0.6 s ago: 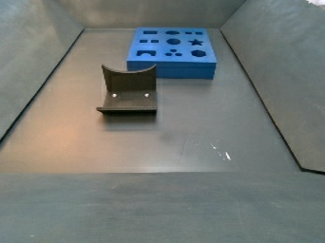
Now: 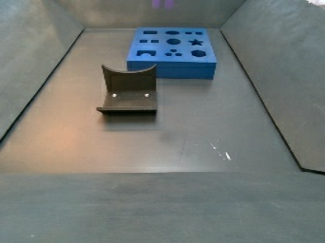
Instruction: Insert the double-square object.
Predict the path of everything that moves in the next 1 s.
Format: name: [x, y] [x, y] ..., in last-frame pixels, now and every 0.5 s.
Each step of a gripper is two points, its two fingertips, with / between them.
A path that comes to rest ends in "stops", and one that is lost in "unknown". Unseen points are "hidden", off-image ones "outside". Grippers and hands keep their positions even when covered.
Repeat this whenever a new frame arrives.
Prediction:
purple double-square peg: [163, 2] [156, 12] [149, 21]
robot gripper: outside [144, 5]/[168, 6] [137, 17]/[160, 19]

